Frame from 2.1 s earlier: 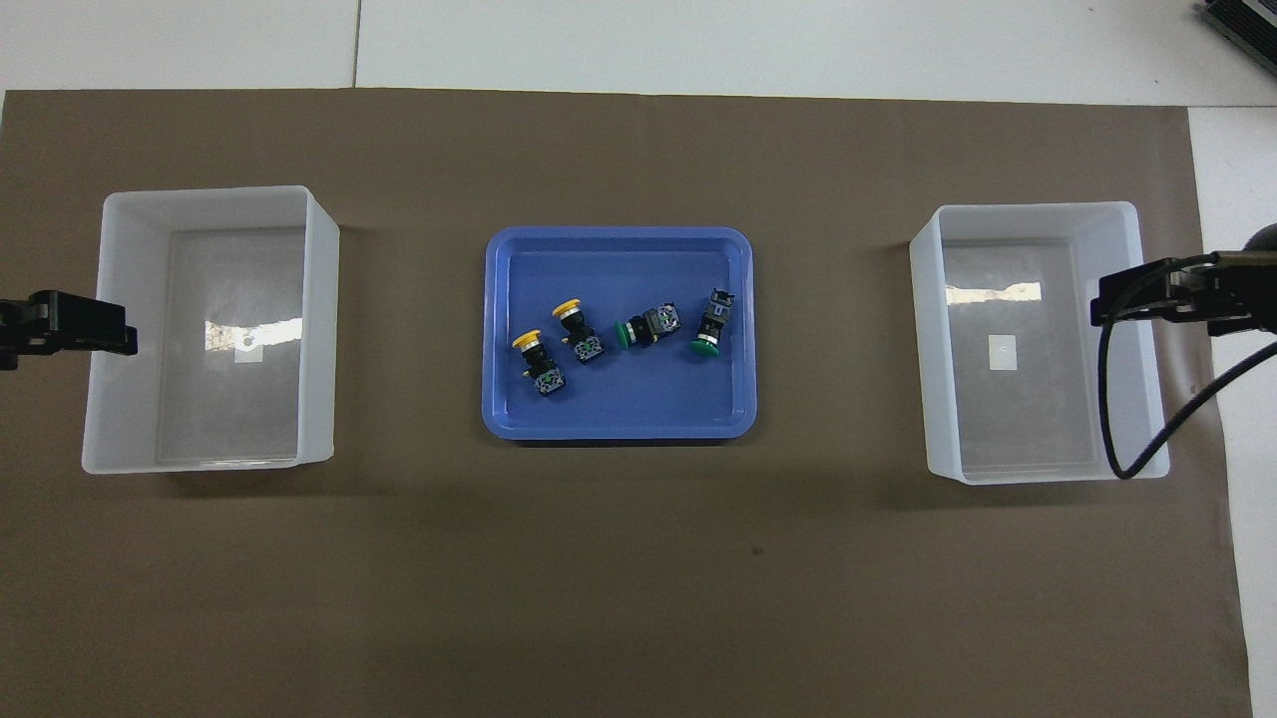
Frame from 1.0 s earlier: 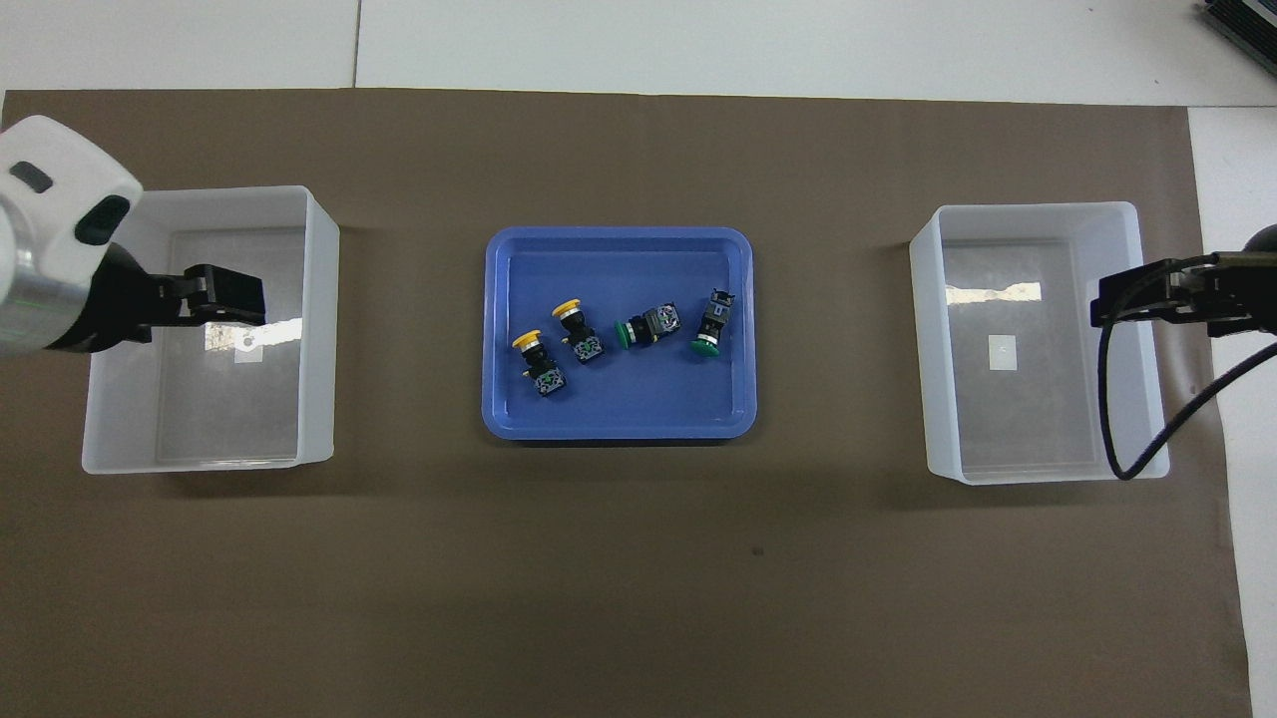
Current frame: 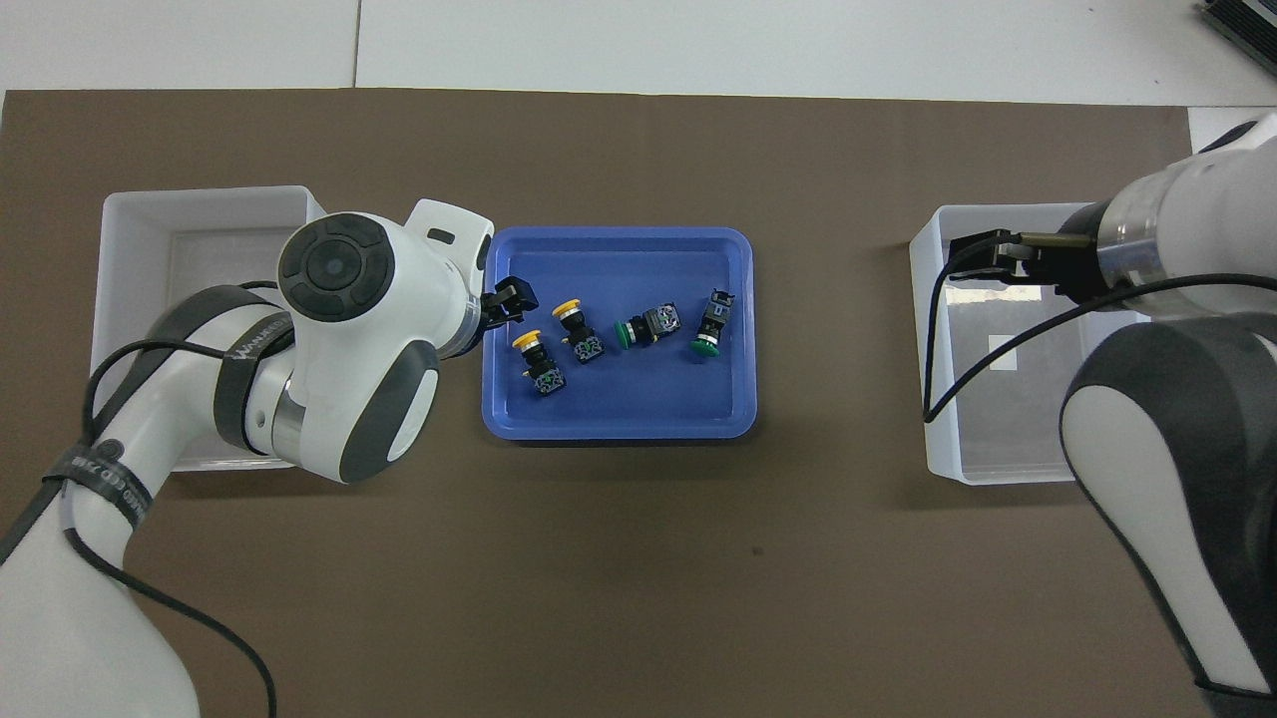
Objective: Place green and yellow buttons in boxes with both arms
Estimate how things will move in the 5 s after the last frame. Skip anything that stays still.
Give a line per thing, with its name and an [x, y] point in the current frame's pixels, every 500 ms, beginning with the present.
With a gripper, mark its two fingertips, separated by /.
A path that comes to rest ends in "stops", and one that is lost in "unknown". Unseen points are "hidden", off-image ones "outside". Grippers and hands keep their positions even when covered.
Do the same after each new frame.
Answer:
yellow button: [539, 363] [539, 363] [539, 363] [539, 363] [539, 359] [539, 355] [447, 308] [287, 267] [223, 288] [238, 327] [256, 339]
green button: [712, 323] [712, 323] [712, 323] [712, 323] [712, 323] [712, 323] [712, 323] [715, 307] [771, 287] [882, 282] [988, 295]
robot's left gripper: [513, 311]/[444, 346] [553, 333]/[492, 368] [549, 336]/[496, 370] [551, 343]/[517, 368] [547, 345]/[526, 361] [524, 308]/[503, 323] [393, 245]/[367, 261] [237, 243]/[206, 251] [236, 289]/[207, 291] [261, 325]/[235, 327] [258, 309]/[218, 311]
robot's right gripper: [1054, 281]/[957, 268] [965, 273]/[878, 250] [876, 291]/[796, 263] [799, 305]/[728, 278] [753, 325]/[687, 299] [741, 324]/[690, 303] [725, 324]/[703, 314] [736, 300]/[714, 290] [849, 278]/[825, 265] [972, 290]/[946, 282] [1020, 301]/[994, 298]

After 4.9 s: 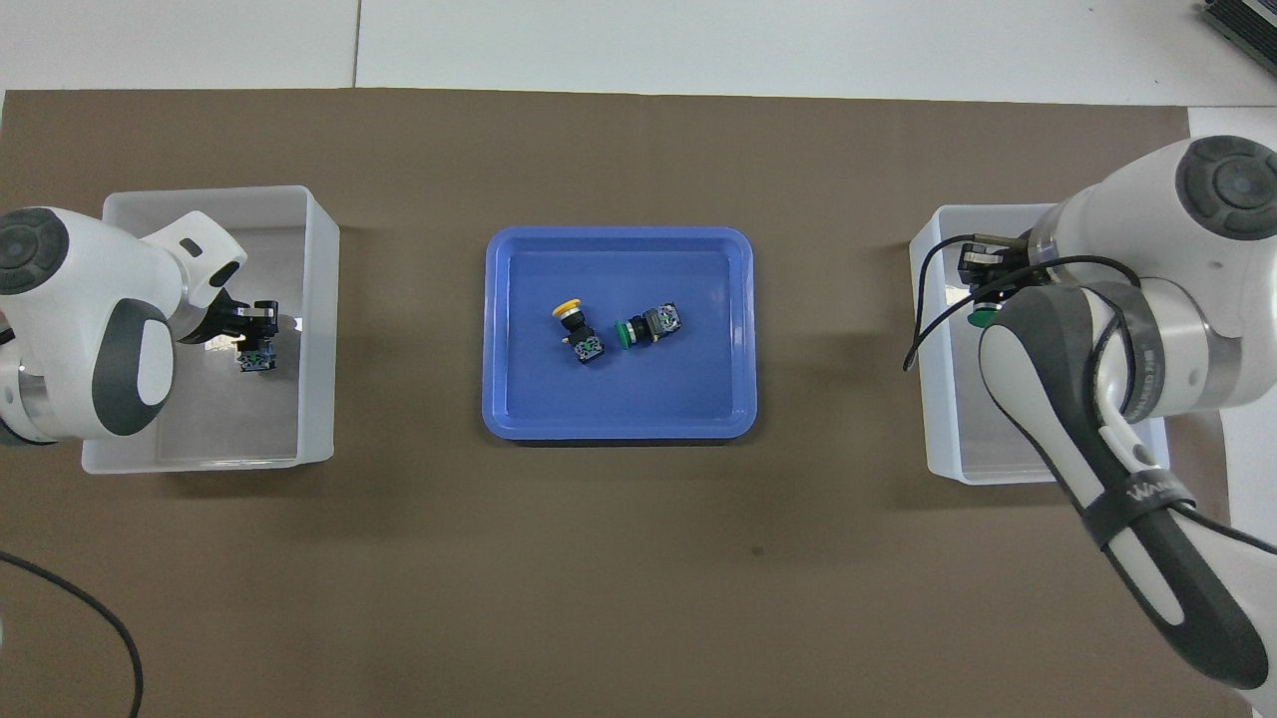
yellow button: [579, 331] [579, 331] [579, 331] [579, 331] [579, 331] [580, 334] [575, 336] [527, 295] [445, 248] [351, 255] [255, 285]
green button: [984, 291] [1011, 313] [1006, 346] [1002, 347] [998, 347] hidden hidden hidden [998, 347] stops
robot's left gripper: [263, 315]/[224, 316] [247, 269]/[202, 270] [395, 273]/[353, 280] [505, 295]/[471, 303] [569, 308]/[538, 317] [591, 326]/[561, 334] [583, 326]/[561, 332] [543, 265]/[519, 274] [427, 226]/[402, 237] [306, 248]/[278, 253] [193, 278]/[164, 280]
robot's right gripper: [1016, 297]/[989, 293] [1026, 333]/[1001, 332] [1016, 341]/[991, 340] [1043, 331]/[979, 329] [1048, 284]/[966, 279] [940, 272]/[861, 249] [843, 281]/[778, 236] [750, 311]/[700, 255] [687, 341]/[645, 283] [673, 350]/[634, 296] [661, 342]/[643, 317]

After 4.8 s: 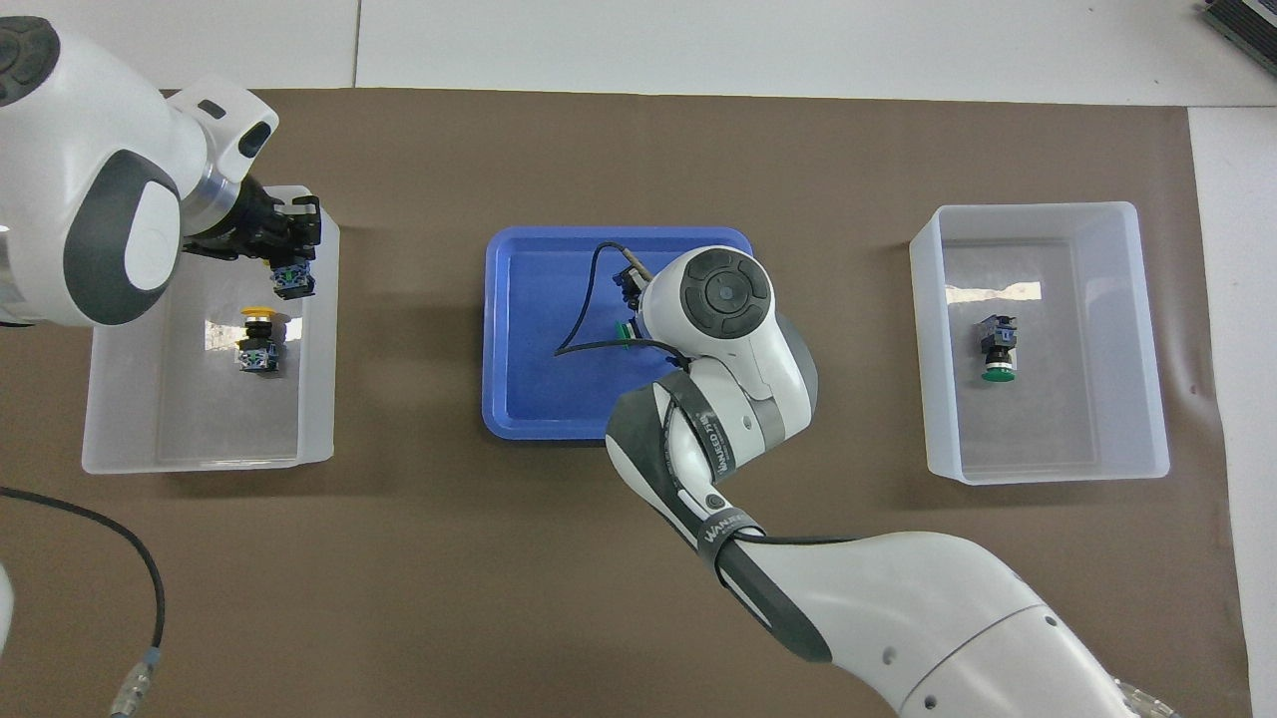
yellow button: [289, 265] [215, 308] [188, 336] [202, 348] stops
green button: [646, 325] [692, 304] [761, 288] [885, 276] [1015, 286] [1042, 310] [1037, 329] stops
robot's left gripper: [236, 258]/[207, 261] [183, 294]/[156, 295] [211, 331]/[185, 333] [215, 318]/[160, 320] [126, 302]/[59, 304] [145, 306]/[70, 302] [184, 333]/[109, 327] [118, 347]/[42, 340] [120, 346]/[44, 342] [141, 335]/[60, 333] [140, 338]/[56, 337]
robot's right gripper: [666, 349]/[640, 313] [669, 332]/[651, 307] [827, 289]/[800, 268] [997, 273]/[963, 263] [1062, 296]/[1026, 294] [1073, 317]/[1040, 318] [1074, 331]/[1023, 334] [1108, 315]/[1030, 318] [1107, 301]/[1022, 297] [1154, 288]/[1056, 283] [1245, 281]/[1139, 266]

